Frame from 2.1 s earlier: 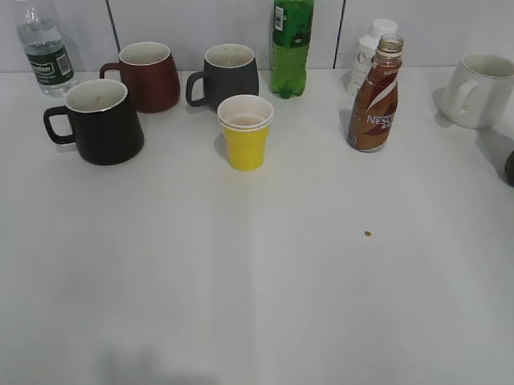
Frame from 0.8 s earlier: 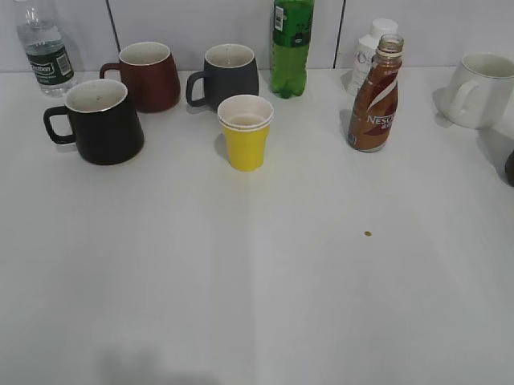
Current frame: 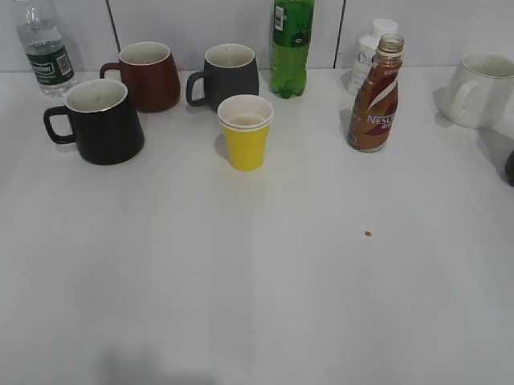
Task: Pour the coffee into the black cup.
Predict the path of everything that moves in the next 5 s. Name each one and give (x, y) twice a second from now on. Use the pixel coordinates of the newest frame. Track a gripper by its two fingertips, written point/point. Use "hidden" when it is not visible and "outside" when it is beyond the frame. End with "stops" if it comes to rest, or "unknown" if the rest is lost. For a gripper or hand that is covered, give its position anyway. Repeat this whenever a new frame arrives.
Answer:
robot's left gripper: outside outside outside/(12, 121) outside/(35, 126) (11, 130)/(52, 130) (22, 131)/(60, 129) (27, 130)/(64, 129) (18, 118)/(54, 116) (32, 120)/(67, 121) (24, 113)/(57, 116) (71, 95)/(80, 97)

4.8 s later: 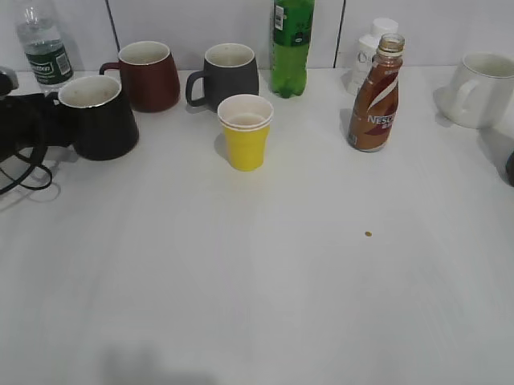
black mug: (95, 117) (102, 116) (91, 103) (122, 79) (141, 134) stops
robot's left gripper: (50, 99)/(76, 106) (77, 97)/(79, 98) (64, 77)/(66, 78) (100, 31)/(102, 32) (141, 88)/(142, 89) stops
robot's right gripper: outside outside outside outside outside outside outside (486, 94)/outside (418, 111)/(463, 102) (375, 129)/(419, 117) (361, 126)/(401, 117)

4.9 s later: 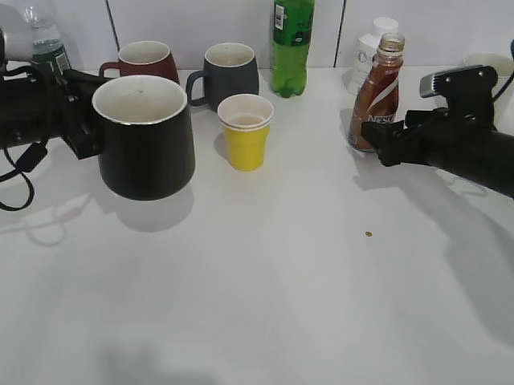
black mug: (141, 137) (141, 137) (144, 139) (151, 141) (219, 145) (282, 148) (339, 159) (348, 176) (347, 182) (347, 188) (346, 194)
brown Nescafe coffee bottle: (375, 99) (374, 97) (376, 94) (380, 88) (410, 49) (442, 21) (450, 16) (448, 26) (449, 28) stops
robot's left gripper: (142, 90)/(144, 92) (142, 90)/(144, 92) (142, 90)/(144, 92) (152, 93)/(154, 95) (219, 96)/(220, 98) (284, 95)/(286, 96) (341, 101)/(343, 103) (349, 117)/(350, 119) (350, 122)/(351, 124) (351, 125)/(352, 128) (351, 127)/(353, 130)
robot's right gripper: (366, 130)/(407, 120) (339, 116)/(376, 106) (342, 111)/(371, 104) (348, 104)/(378, 96) (370, 76)/(407, 57) (389, 41)/outside (395, 47)/outside (402, 47)/outside (406, 44)/outside stops

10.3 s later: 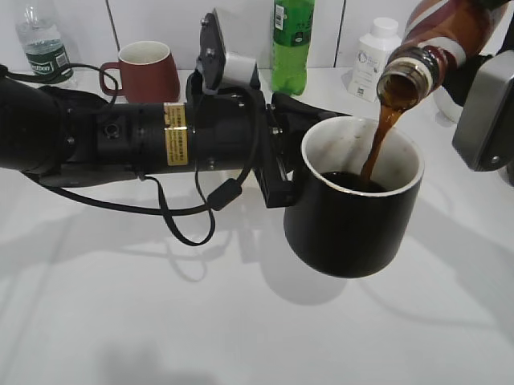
black mug: (349, 196) (349, 196) (349, 197) (349, 189) (348, 182) (320, 158) (226, 108) (136, 84) (107, 83) (91, 91) (94, 110)
brown Nescafe coffee bottle: (446, 38) (444, 39) (444, 40) (448, 31) (452, 21) (456, 14) (458, 31) stops
robot's left gripper: (356, 127)/(357, 130) (356, 127)/(357, 130) (356, 128)/(357, 130) (356, 131)/(357, 134) (353, 123)/(355, 125) (321, 97)/(322, 99) (222, 58)/(223, 59) (113, 41)/(115, 42) (70, 36)/(71, 37) (58, 61)/(61, 62) (65, 88)/(67, 89)
robot's right gripper: (412, 40)/outside (414, 39)/outside (415, 37)/outside (415, 35)/outside (407, 38)/outside (397, 28)/outside (409, 48)/(452, 26) stops

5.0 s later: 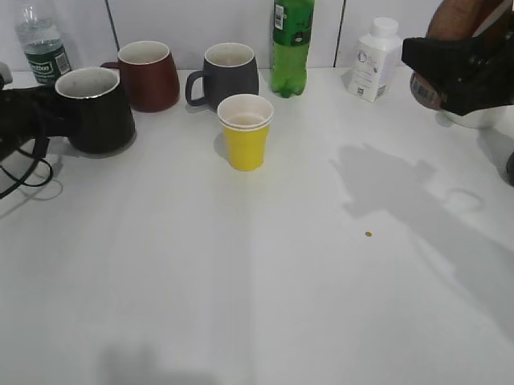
brown Nescafe coffee bottle: (457, 30) (457, 30) (457, 30) (450, 42) (418, 64) (379, 86) (364, 92) (365, 93) (365, 96) stops
robot's left gripper: (65, 87)/(67, 88) (67, 92)/(69, 93) (56, 96)/(73, 99) (33, 97)/(52, 99) (14, 95)/(36, 100) (17, 82)/(38, 88) (24, 84)/(45, 91) (24, 81)/(45, 88) (19, 73)/(40, 80) (20, 76)/(41, 83) (27, 94)/(54, 103)
robot's right gripper: (407, 49)/(450, 29) (408, 49)/(450, 29) (407, 49)/(450, 29) (410, 43)/(452, 29) (372, 89)/(407, 77) (342, 101)/(371, 89) (335, 110)/(363, 98) (335, 109)/(363, 99) (335, 115)/(366, 105) (338, 114)/(370, 105) (347, 125)/(382, 116)

